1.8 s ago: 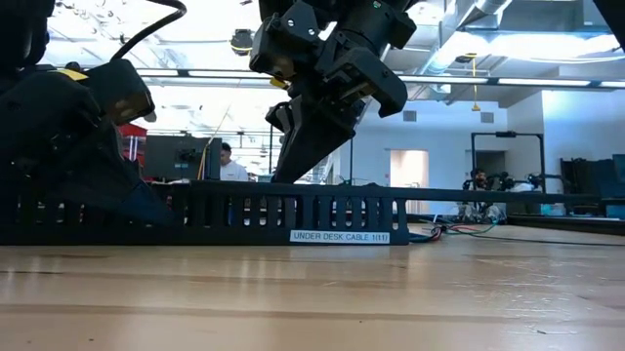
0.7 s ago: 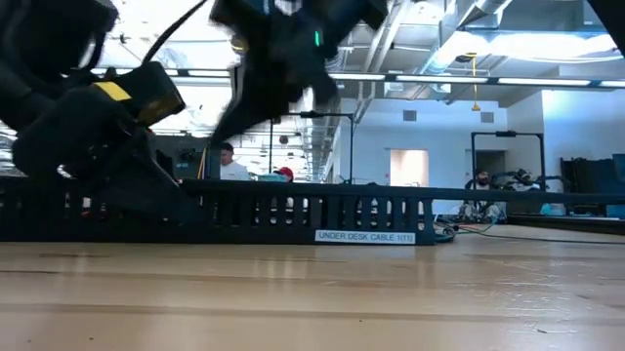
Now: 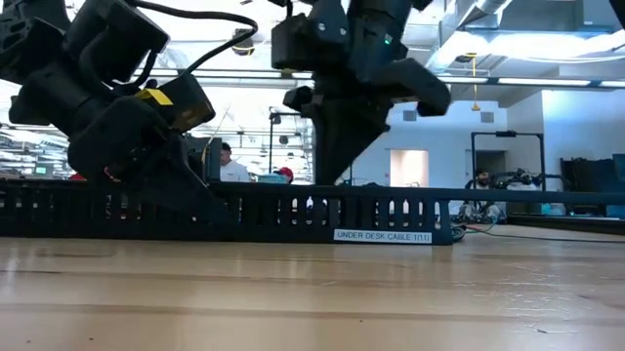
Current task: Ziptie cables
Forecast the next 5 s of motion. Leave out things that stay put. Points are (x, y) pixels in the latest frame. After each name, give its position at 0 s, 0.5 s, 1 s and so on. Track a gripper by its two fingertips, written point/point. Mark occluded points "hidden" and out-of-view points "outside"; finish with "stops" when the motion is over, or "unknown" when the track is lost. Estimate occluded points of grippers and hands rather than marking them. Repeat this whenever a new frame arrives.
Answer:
black slotted cable duct with cover: (247, 211) (251, 211) (224, 212) (203, 212) (228, 211) (246, 210) (247, 210) (241, 210) (200, 207) (140, 207) (116, 210)
multicolored cable bundle: (429, 230) (430, 230) (422, 230) (418, 230) (423, 229) (426, 229) (427, 229) (426, 229) (419, 229) (409, 229) (401, 229)
left gripper: (234, 223)/(225, 214) (238, 221)/(228, 213) (196, 210)/(194, 203) (180, 225)/(181, 214) (208, 226)/(205, 216) (231, 230)/(224, 219) (237, 228)/(230, 218) (232, 222)/(226, 213) (189, 203)/(195, 195) (135, 191)/(167, 185) (107, 198)/(153, 190)
right gripper: (319, 188)/(326, 188) (248, 179)/(255, 179) (228, 181)/(234, 181) (202, 181)/(209, 181) (218, 160)/(224, 160) (267, 178)/(273, 178) (244, 171)/(250, 171) (229, 160)/(235, 161) (239, 157)/(246, 158) (242, 156)/(249, 158) (222, 133)/(229, 136)

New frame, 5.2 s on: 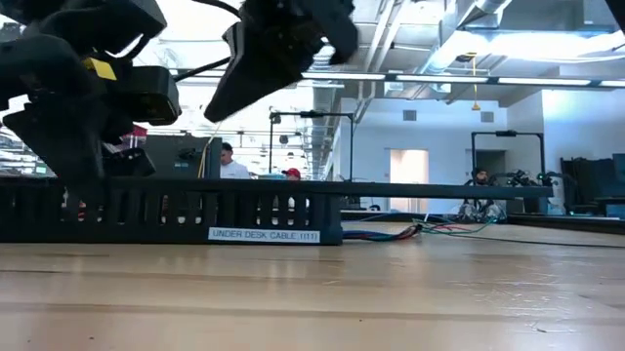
black slotted cable duct with cover: (112, 211) (125, 210) (137, 209) (147, 209) (149, 209) (164, 209) (182, 209) stops
multicolored cable bundle: (397, 229) (392, 227) (386, 226) (382, 224) (382, 224) (390, 225) (399, 225) stops
left gripper: (99, 202)/(146, 192) (128, 208)/(157, 199) (157, 214)/(169, 205) (181, 218)/(178, 210) (185, 216)/(182, 209) (198, 207)/(193, 201) (214, 195)/(206, 192) (196, 199)/(189, 195) (170, 207)/(164, 200) (151, 213)/(146, 205) (145, 217)/(139, 209)
right gripper: (206, 118)/(212, 121) (225, 120)/(230, 123) (243, 123)/(249, 124) (261, 119)/(267, 120) (277, 90)/(282, 91) (279, 85)/(284, 87) (279, 87)/(283, 89) (277, 91)/(282, 93) (276, 95)/(281, 97) (273, 97)/(278, 99) (269, 94)/(274, 97)

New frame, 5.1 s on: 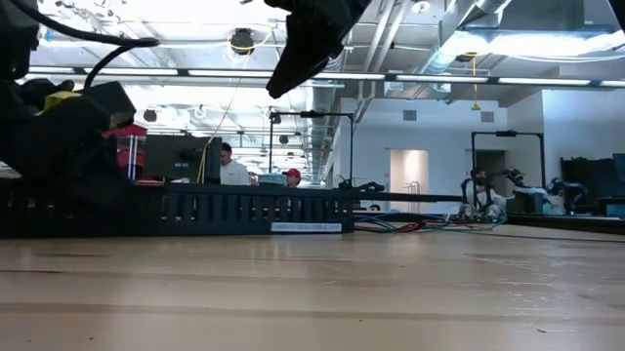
black slotted cable duct with cover: (182, 209) (190, 210) (193, 210) (204, 210) (217, 211) (226, 210) (243, 210) (256, 210) (267, 210) (276, 209) (287, 208)
multicolored cable bundle: (401, 225) (407, 225) (407, 225) (412, 226) (415, 226) (417, 226) (423, 226) (426, 226) (428, 226) stops
left gripper: (143, 217)/(138, 210) (158, 224)/(151, 214) (156, 223)/(149, 214) (167, 226)/(161, 216) (177, 230)/(171, 219) (187, 231)/(180, 220) (202, 231)/(195, 220) (208, 229)/(202, 218) (217, 228)/(211, 217) (211, 221)/(210, 210) (232, 213)/(227, 204)
right gripper: (269, 94)/(273, 97) (277, 102)/(282, 104) (281, 92)/(286, 94) (273, 150)/(279, 151) (272, 174)/(278, 175) (245, 168)/(251, 169) (247, 158)/(253, 160) (273, 177)/(279, 178) (280, 180)/(286, 180) (262, 181)/(268, 181) (261, 143)/(267, 145)

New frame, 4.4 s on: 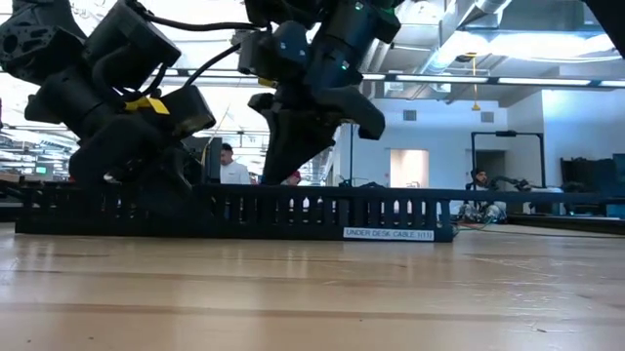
black slotted cable duct with cover: (273, 210) (285, 208) (296, 207) (278, 211) (254, 212) stops
left gripper: (207, 222)/(206, 212) (227, 214)/(223, 205) (248, 206)/(241, 199) (256, 175)/(256, 185) (210, 137)/(217, 160) (202, 81)/(192, 122) (194, 58)/(169, 101) (178, 59)/(142, 91) (175, 79)/(136, 113) (170, 99)/(133, 126) (196, 120)/(164, 137)
right gripper: (262, 188)/(269, 188) (261, 151)/(267, 152) (260, 113)/(266, 115) (267, 111)/(272, 113) (275, 111)/(280, 113) (285, 118)/(291, 120) (296, 124)/(302, 126) (306, 127)/(312, 129) (303, 128)/(309, 129) (305, 124)/(311, 126) (308, 121)/(313, 123)

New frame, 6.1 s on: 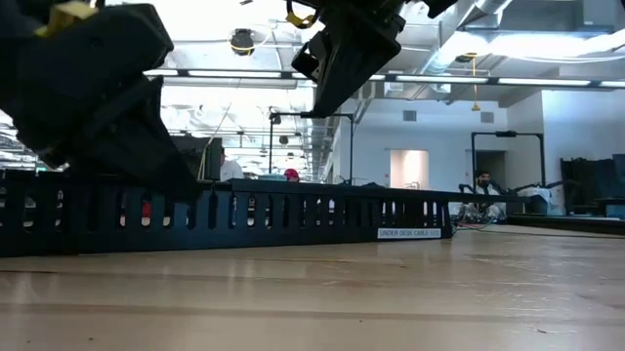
black slotted cable duct with cover: (249, 213) (241, 212) (234, 212) (233, 212) (239, 211) (266, 211) (329, 213) (378, 213) (383, 206) (388, 199) (389, 193)
multicolored cable bundle: (430, 225) (427, 225) (425, 225) (425, 225) (426, 225) (437, 225) (451, 225) hidden hidden hidden (492, 221)
left gripper: (196, 197)/(191, 189) (201, 227)/(195, 214) (206, 230)/(198, 217) (206, 230)/(198, 218) (208, 231)/(200, 218) (217, 230)/(211, 218) (234, 226)/(231, 214) (257, 221)/(257, 209) (279, 217)/(275, 205) (300, 213)/(293, 201) (314, 210)/(305, 198)
right gripper: (312, 115)/(318, 116) (313, 115)/(319, 116) (314, 122)/(320, 123) (303, 160)/(309, 161) (273, 184)/(279, 184) (237, 158)/(244, 160) (268, 94)/(273, 97) (301, 94)/(306, 96) outside outside outside

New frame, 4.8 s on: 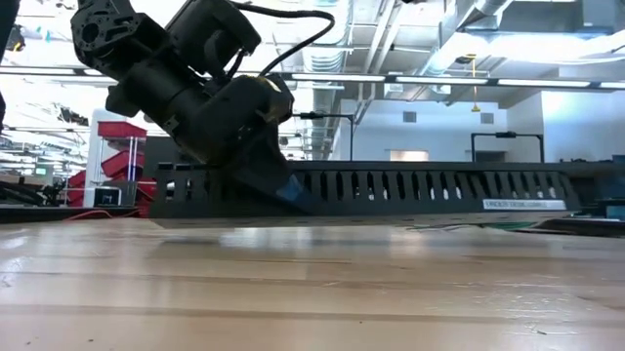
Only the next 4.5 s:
black slotted cable duct with cover: (391, 194) (385, 193) (380, 191) (376, 192) (376, 201) (376, 211) (376, 216) stops
multicolored cable bundle: (498, 221) (482, 219) (467, 217) (454, 216) (453, 218) stops
left gripper: (312, 211)/(304, 199) (317, 209)/(308, 197) (322, 206)/(313, 195) (321, 190)/(311, 185) (303, 117)/(287, 138) (285, 44)/(262, 92) (265, 0)/(231, 68) (243, 0)/(192, 78) (226, 16)/(160, 103) (154, 60)/(80, 147)
right gripper: outside outside outside outside outside outside (396, 32)/(402, 34) (384, 30)/(390, 32) (375, 24)/(381, 26) (373, 18)/(379, 20)

